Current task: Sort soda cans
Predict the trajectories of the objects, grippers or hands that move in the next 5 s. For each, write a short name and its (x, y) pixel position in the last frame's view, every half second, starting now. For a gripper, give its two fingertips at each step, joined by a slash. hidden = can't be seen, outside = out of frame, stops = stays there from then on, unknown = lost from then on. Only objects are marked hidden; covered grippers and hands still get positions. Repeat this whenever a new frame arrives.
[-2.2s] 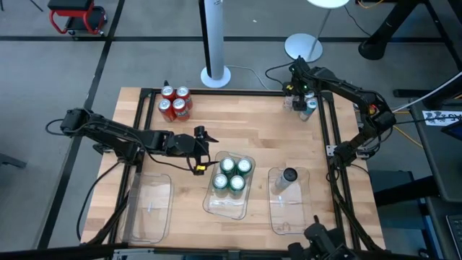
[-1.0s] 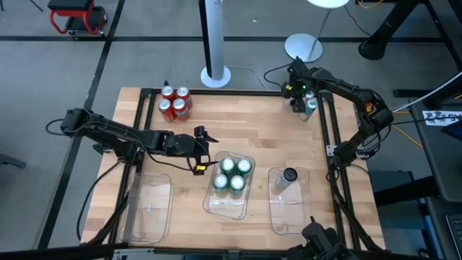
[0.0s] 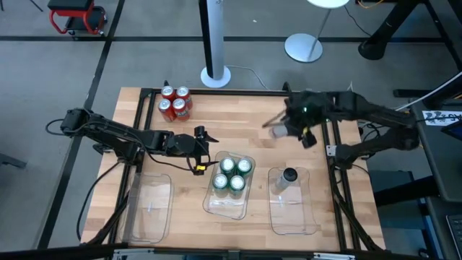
silver can with black top: (283, 130) (284, 160) (292, 191) (295, 194) (298, 194) stops
robot's right gripper: (286, 133)/(281, 121) (289, 166)/(282, 153) (296, 197)/(289, 184) (302, 203)/(295, 190) (304, 201)/(297, 189) (305, 202)/(295, 186) (306, 206)/(294, 189) (288, 167)/(279, 150) (297, 123)/(291, 105) (314, 105)/(315, 87) (310, 105)/(314, 87)

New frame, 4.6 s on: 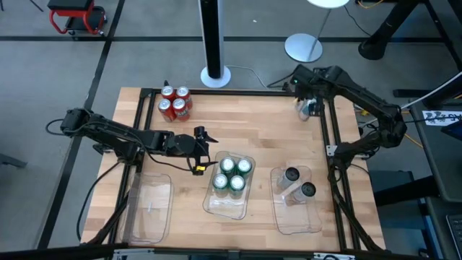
robot's right gripper: (316, 103)/(317, 85) (309, 106)/(315, 89) (307, 108)/(315, 93) (307, 108)/(315, 94) (308, 109)/(316, 95) (306, 114)/(314, 100) (307, 116)/(314, 103) (306, 116)/(313, 103) (305, 116)/(309, 107) (309, 117)/(312, 107) (306, 115)/(307, 105)

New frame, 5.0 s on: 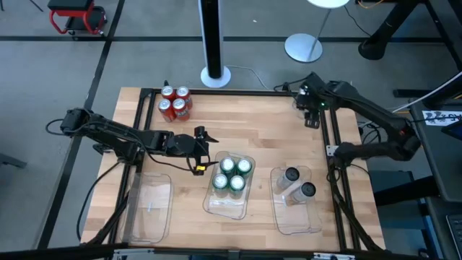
slim blue and silver can: (303, 106) (287, 126) (272, 148) (265, 174) hidden hidden hidden hidden hidden (282, 194) (282, 194)
robot's right gripper: (306, 115)/(307, 105) (291, 121)/(290, 109) (275, 155)/(271, 142) (271, 185)/(264, 173) (288, 194)/(282, 182) (290, 197)/(284, 186) (288, 198)/(281, 188) (285, 200)/(276, 188) (285, 197)/(275, 184) (279, 161)/(270, 148) (294, 114)/(288, 101)

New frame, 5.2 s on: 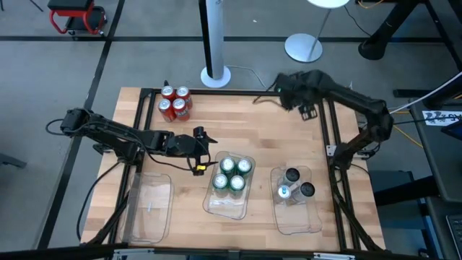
robot's right gripper: (304, 104)/(299, 91) (305, 95)/(303, 81) (308, 95)/(306, 82) (307, 95)/(306, 82) (305, 96)/(304, 83) (304, 95)/(303, 83) (304, 97)/(303, 85) (302, 97)/(302, 85) (301, 98)/(301, 86) (305, 95)/(305, 82) (307, 97)/(306, 80)

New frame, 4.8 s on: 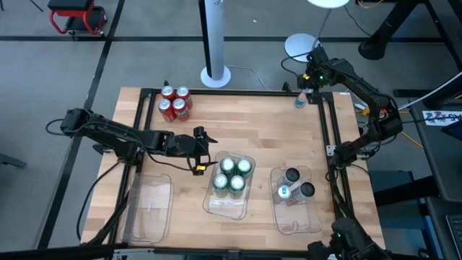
slim blue and silver can: (303, 97) (303, 97) (303, 97) (302, 97) (302, 97) (302, 97) (301, 99) (296, 109) (288, 133) (283, 160) (280, 187)
robot's right gripper: (306, 95)/(305, 82) (307, 95)/(307, 79) (306, 99)/(305, 83) (304, 102)/(302, 87) (302, 105)/(300, 90) (304, 102)/(302, 93) (302, 104)/(300, 95) (298, 113)/(294, 103) (291, 135)/(285, 125) (284, 158)/(277, 147) (284, 190)/(276, 179)

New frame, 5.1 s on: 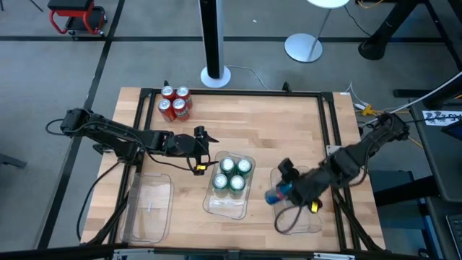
slim blue and silver can: (279, 193) hidden hidden hidden hidden hidden hidden hidden hidden (291, 210) (291, 210)
robot's right gripper: (286, 197)/(277, 186) (289, 208)/(282, 196) (295, 216)/(288, 204) (299, 215)/(293, 203) (292, 215)/(285, 202) (292, 215)/(285, 202) (292, 215)/(284, 201) (294, 218)/(286, 205) (291, 210)/(283, 195) (274, 156)/(268, 145) (272, 122)/(265, 111)

